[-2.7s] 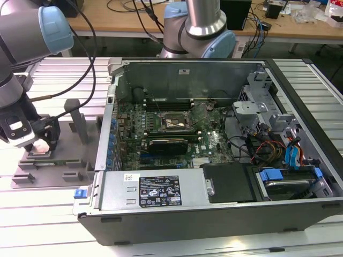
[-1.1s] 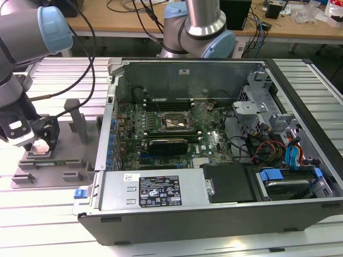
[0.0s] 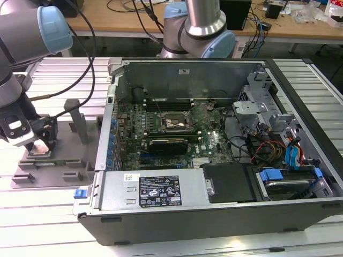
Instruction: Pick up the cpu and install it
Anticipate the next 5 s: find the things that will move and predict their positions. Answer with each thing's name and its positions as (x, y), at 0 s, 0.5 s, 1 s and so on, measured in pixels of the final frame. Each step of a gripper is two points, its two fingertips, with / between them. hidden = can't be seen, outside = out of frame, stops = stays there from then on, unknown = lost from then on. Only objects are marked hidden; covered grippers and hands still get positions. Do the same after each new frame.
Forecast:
square silver CPU: (40, 146) (38, 143) (35, 139) (31, 136) (28, 131) (25, 127) (22, 123) (19, 118) (17, 115) (12, 110) (9, 105)
gripper: (54, 149)/(36, 150) (52, 146)/(34, 147) (50, 142)/(31, 143) (46, 137)/(27, 138) (44, 133)/(24, 134) (40, 127)/(20, 128) (36, 121)/(15, 122) (36, 120)/(15, 122) (35, 118)/(13, 120) (32, 114)/(10, 115) (28, 108)/(5, 109)

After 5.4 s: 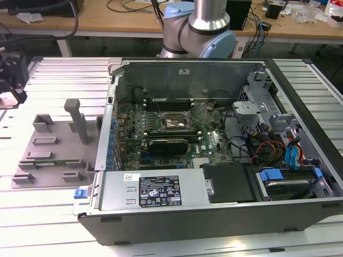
square silver CPU: (6, 101) (4, 94) (2, 88) (1, 81) (0, 78) (1, 78) (6, 78) (12, 78) (19, 78) (25, 78) (33, 78)
gripper: (26, 105)/(3, 106) (21, 97)/outside (12, 84)/outside (12, 83)/outside (15, 83)/outside (21, 83)/outside (27, 83)/(2, 84) (33, 83)/(8, 84) (39, 83)/(14, 84) (45, 83)/(20, 84) (52, 82)/(27, 84)

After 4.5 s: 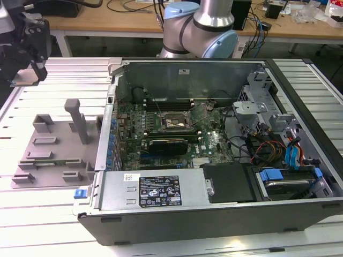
square silver CPU: (25, 78) (33, 78) (42, 78) (51, 78) (61, 78) (70, 78) (78, 78) (86, 77) (93, 77) (100, 77) (110, 77)
gripper: (45, 83)/(20, 84) (52, 82)/(27, 84) (59, 82)/(35, 83) (68, 82)/(44, 83) (77, 82)/(53, 83) (86, 82)/(62, 83) (93, 82)/(70, 83) (102, 82)/(78, 83) (108, 82)/(84, 83) (113, 82)/(90, 83) (123, 81)/(99, 82)

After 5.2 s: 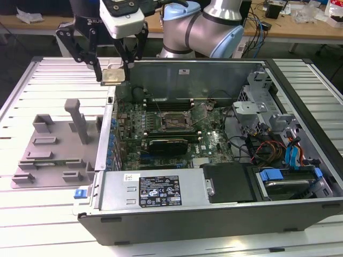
square silver CPU: (114, 77) (121, 77) (128, 77) (138, 77) (147, 77) (156, 77) (168, 77) (180, 77) (189, 77) (187, 80) (186, 87)
gripper: (127, 81)/(103, 82) (134, 81)/(111, 82) (143, 81)/(120, 82) (151, 81)/(128, 82) (159, 81)/(136, 82) (168, 81)/(145, 82) (181, 80)/(159, 82) (193, 80)/(171, 81) (198, 80)/(176, 81) (197, 85)/(176, 86) (195, 90)/(174, 91)

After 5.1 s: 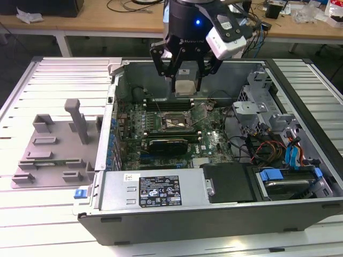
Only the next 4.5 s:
square silver CPU: (185, 88) (184, 92) (183, 95) (182, 99) (181, 101) (179, 103) (179, 103) stops
gripper: (195, 91)/(174, 93) (193, 97)/(173, 98) (192, 98)/(173, 99) (191, 100)/(172, 101) (190, 103)/(171, 104) (188, 104)/(169, 106) stops

